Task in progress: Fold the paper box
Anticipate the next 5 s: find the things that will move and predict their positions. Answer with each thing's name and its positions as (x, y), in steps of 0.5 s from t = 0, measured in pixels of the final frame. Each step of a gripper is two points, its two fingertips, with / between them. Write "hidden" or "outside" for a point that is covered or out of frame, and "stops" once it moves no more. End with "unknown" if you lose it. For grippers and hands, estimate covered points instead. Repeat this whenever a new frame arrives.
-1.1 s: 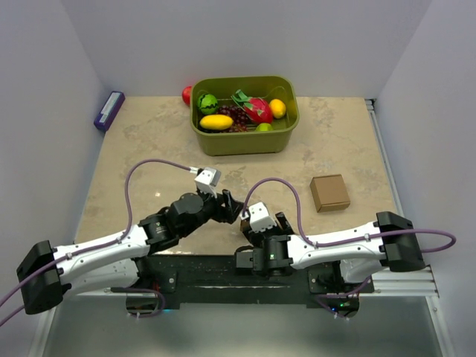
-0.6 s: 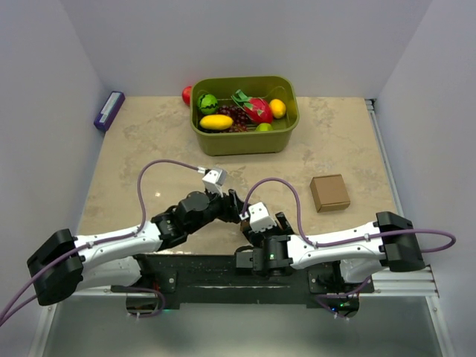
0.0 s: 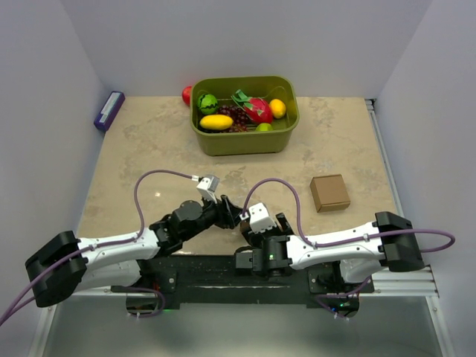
robot's left gripper: (237, 207)/(248, 210) (239, 211)/(246, 213) (242, 213)/(246, 214) (247, 213)/(251, 215) (248, 213)/(252, 214) (248, 213)/(252, 214) (248, 213)/(252, 215) (247, 214)/(251, 215) (247, 214)/(250, 216) (246, 214)/(250, 216) (234, 219)/(246, 225)
robot's right gripper: (264, 232)/(284, 223) (263, 233)/(285, 224) (258, 237)/(285, 227) (253, 228)/(280, 222) (284, 229)/(288, 229) (293, 238)/(295, 238) (291, 243)/(292, 243) (275, 238)/(293, 236) (270, 239)/(294, 231) (265, 241)/(287, 228) (270, 235)/(278, 230)

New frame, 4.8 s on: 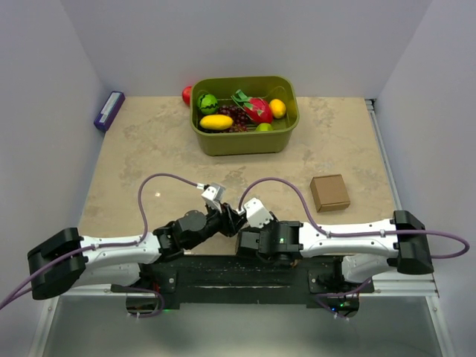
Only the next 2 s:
flat brown paper box: (271, 238) (275, 224) (285, 196) (290, 198) (290, 198)
robot's left gripper: (244, 214)/(249, 217) (217, 199)/(233, 205) (191, 173)/(211, 179) (179, 171)/(203, 177) (177, 167)/(203, 174)
robot's right gripper: (270, 237)/(278, 231) (270, 226)/(278, 221) (277, 199)/(282, 194) (245, 195)/(268, 182) (286, 157)/(310, 158)

